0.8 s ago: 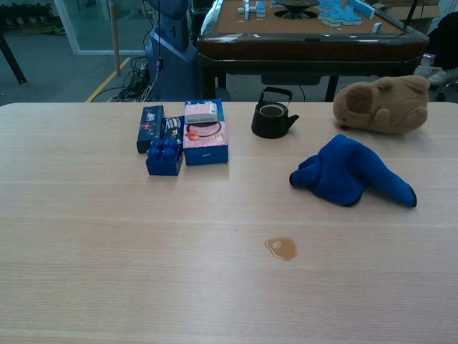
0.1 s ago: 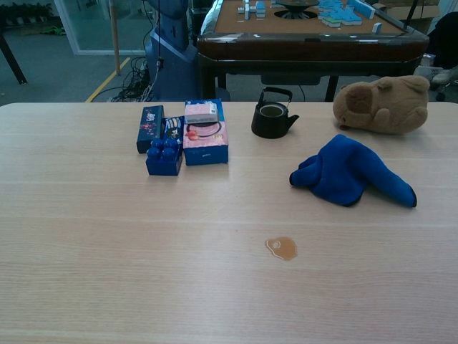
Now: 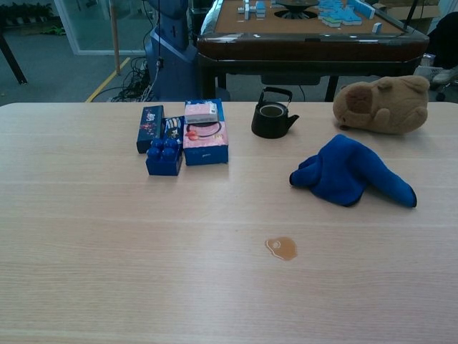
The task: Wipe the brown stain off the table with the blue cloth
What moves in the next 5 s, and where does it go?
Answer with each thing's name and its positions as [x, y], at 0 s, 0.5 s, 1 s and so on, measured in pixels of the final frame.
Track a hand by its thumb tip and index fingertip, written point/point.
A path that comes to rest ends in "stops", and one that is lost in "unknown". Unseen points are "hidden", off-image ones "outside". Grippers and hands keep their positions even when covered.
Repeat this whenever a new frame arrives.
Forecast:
blue cloth: [350, 171] [350, 171] [350, 171] [341, 167] [311, 168] [280, 203] [283, 253] [297, 244] [304, 244] [298, 267] [308, 245]
five-fingered robot hand: outside outside [378, 175]/[355, 125] [349, 163]/[333, 134] [311, 147]/[299, 133] [286, 178]/[271, 162] [288, 232]/[270, 216] [301, 223]/[286, 208] [299, 227]/[284, 213] [289, 253]/[272, 237] [307, 227]/[291, 212]

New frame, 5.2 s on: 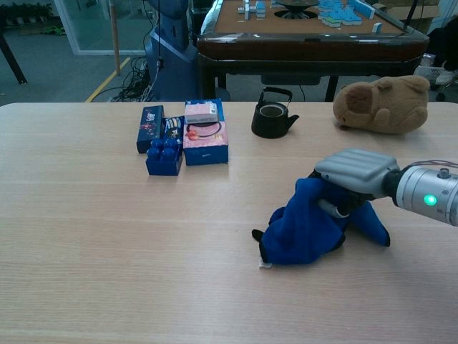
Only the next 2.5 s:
blue cloth: [317, 223] [325, 163] [330, 152] [326, 179] [327, 186] [327, 186]
five-fingered robot hand: [319, 203]/[306, 189] [330, 141]/[318, 130] [332, 137]/[317, 106] [355, 156]/[330, 93] [392, 147]/[363, 77] outside

